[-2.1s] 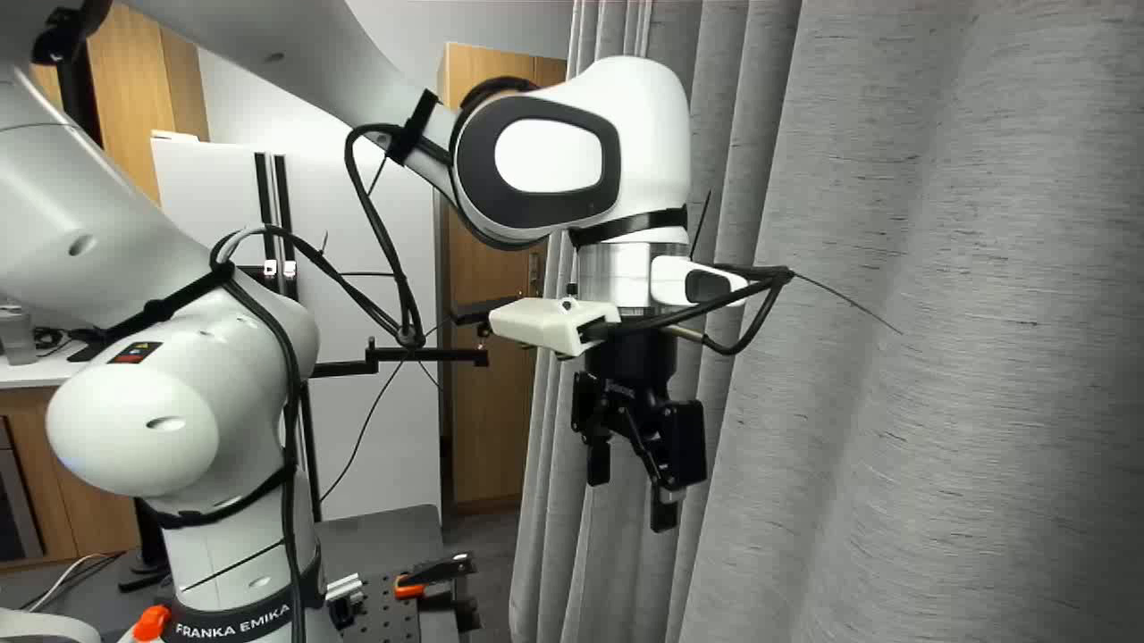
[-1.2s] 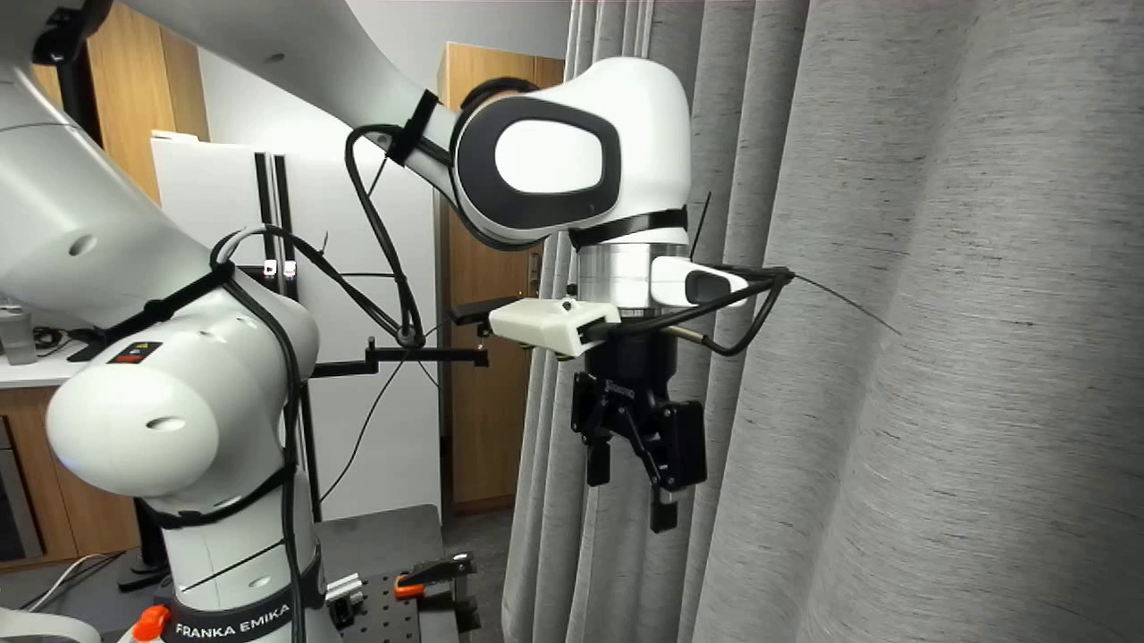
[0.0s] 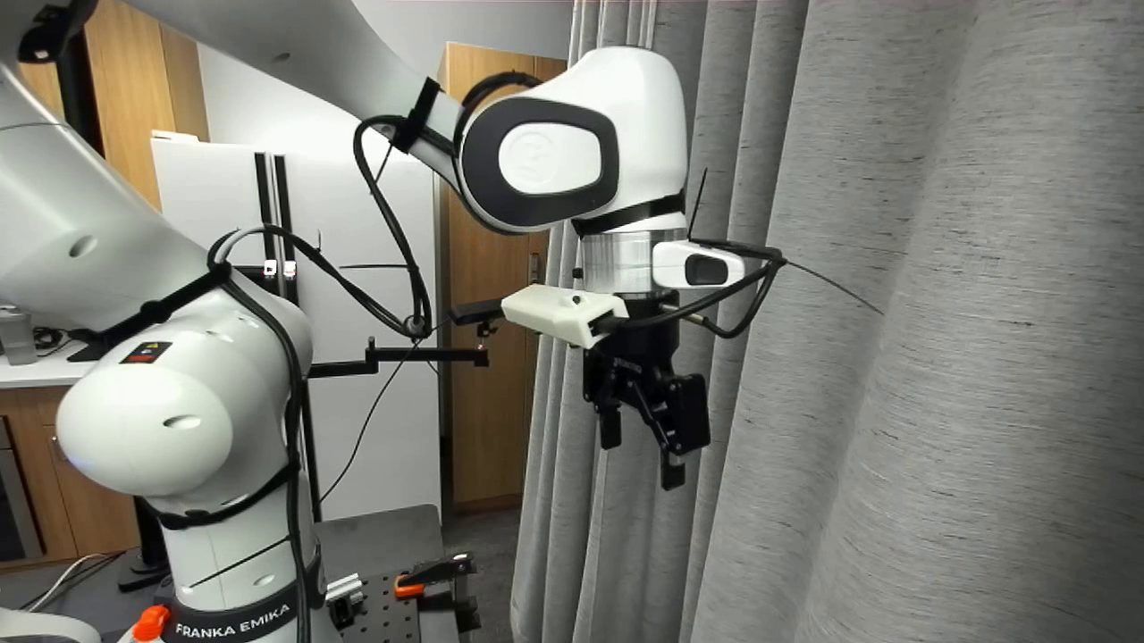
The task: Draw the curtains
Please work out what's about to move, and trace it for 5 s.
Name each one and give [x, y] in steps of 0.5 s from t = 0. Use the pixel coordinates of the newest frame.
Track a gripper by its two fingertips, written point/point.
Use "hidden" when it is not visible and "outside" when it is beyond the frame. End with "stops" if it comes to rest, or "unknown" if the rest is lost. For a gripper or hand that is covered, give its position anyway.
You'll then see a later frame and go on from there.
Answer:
black two-finger gripper: [610, 446]/[672, 488] [626, 380]/[689, 409] [639, 317]/[700, 340] [642, 296]/[702, 318] [655, 290]/[710, 312] [681, 279]/[729, 300] [712, 269]/[756, 290] [733, 258]/[778, 279] [744, 251]/[789, 274] [786, 245]/[832, 268] [883, 232]/[933, 256]

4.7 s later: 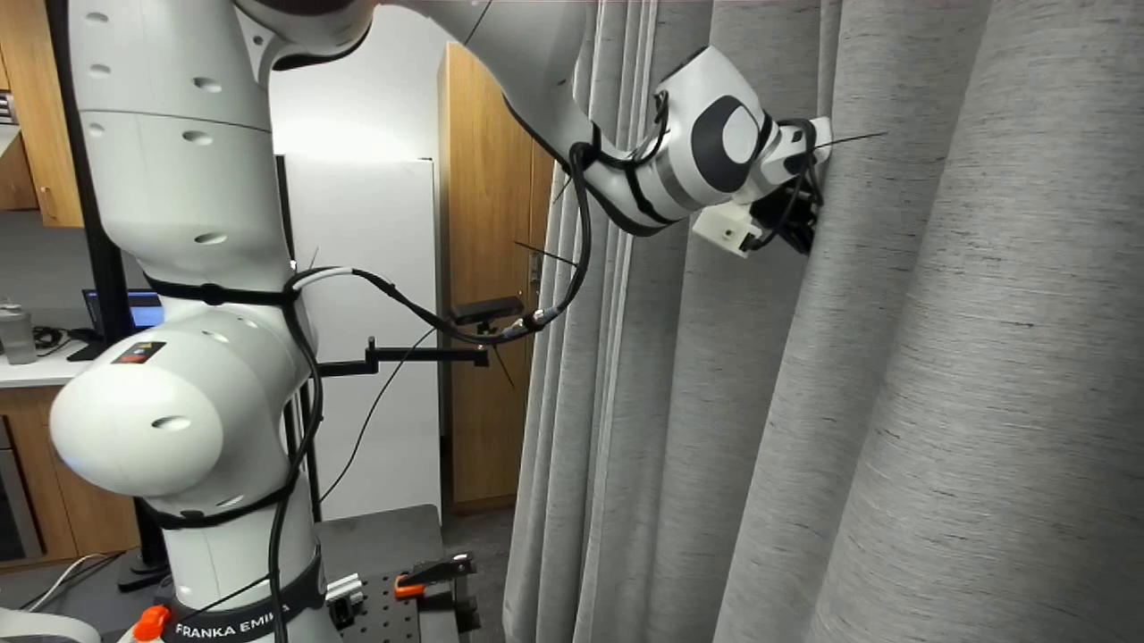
black two-finger gripper: [804, 243]/[851, 266] [923, 226]/[975, 251] [1017, 212]/[1073, 237] [1074, 208]/[1121, 233] outside outside outside outside outside outside outside

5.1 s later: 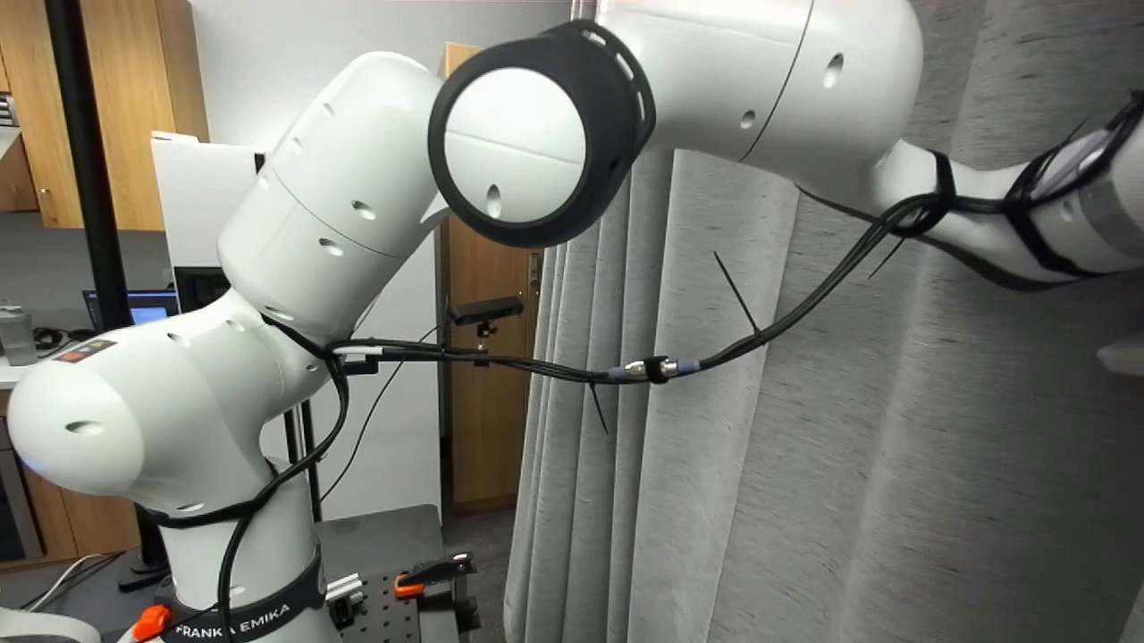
black two-finger gripper: outside [1121, 570]/[1139, 626] [955, 461]/[1065, 500] [803, 399]/[886, 421] [723, 373]/[793, 388] [720, 379]/[793, 393] [744, 394]/[824, 409] [767, 410]/[855, 424] [772, 413]/[861, 428] [767, 408]/[853, 422] [742, 377]/[817, 390]

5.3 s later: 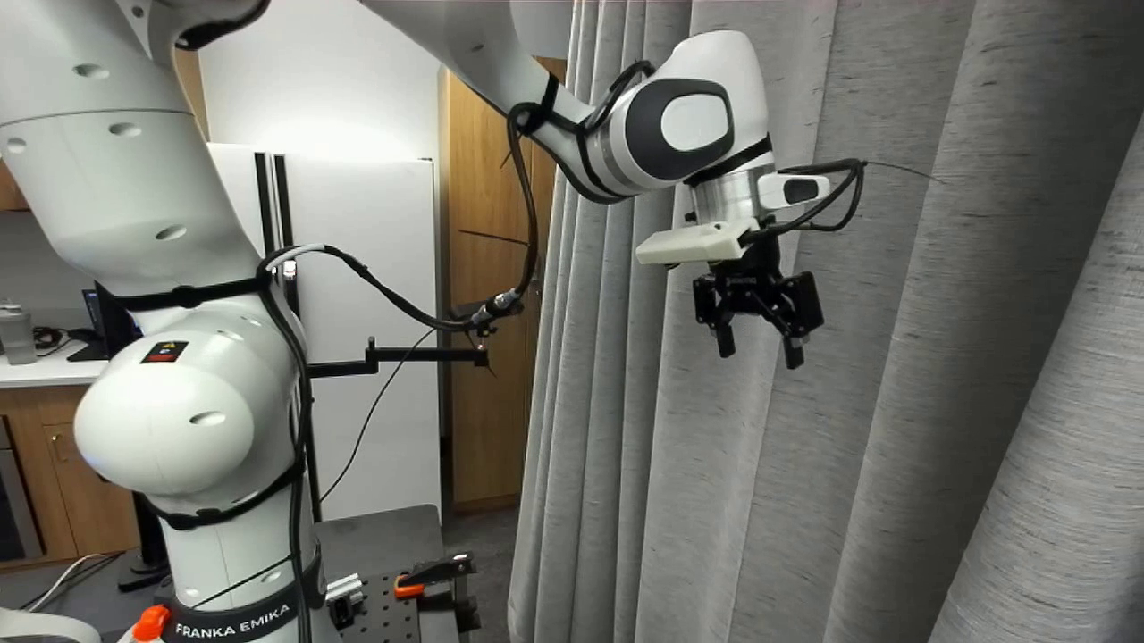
black two-finger gripper: [726, 355]/[794, 368] [723, 311]/[783, 324] [741, 284]/[792, 298] [767, 279]/[792, 292] [798, 284]/[809, 293] [895, 287]/[901, 295] [1015, 289]/[1019, 298] [1136, 291]/[1136, 302] outside outside outside

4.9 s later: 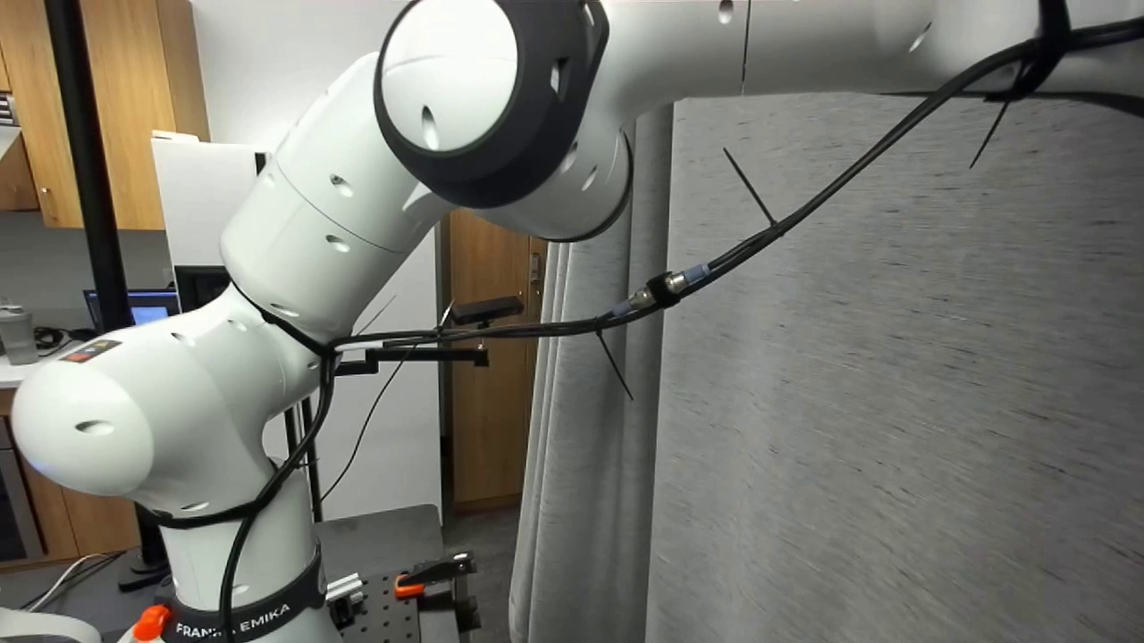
black two-finger gripper: outside outside outside [1089, 321]/[1103, 333] [960, 309]/[969, 316] [860, 296]/[868, 304] [759, 300]/[787, 309] [700, 313]/[748, 327] [670, 329]/[731, 347] [654, 337]/[722, 356] [649, 339]/[719, 357]

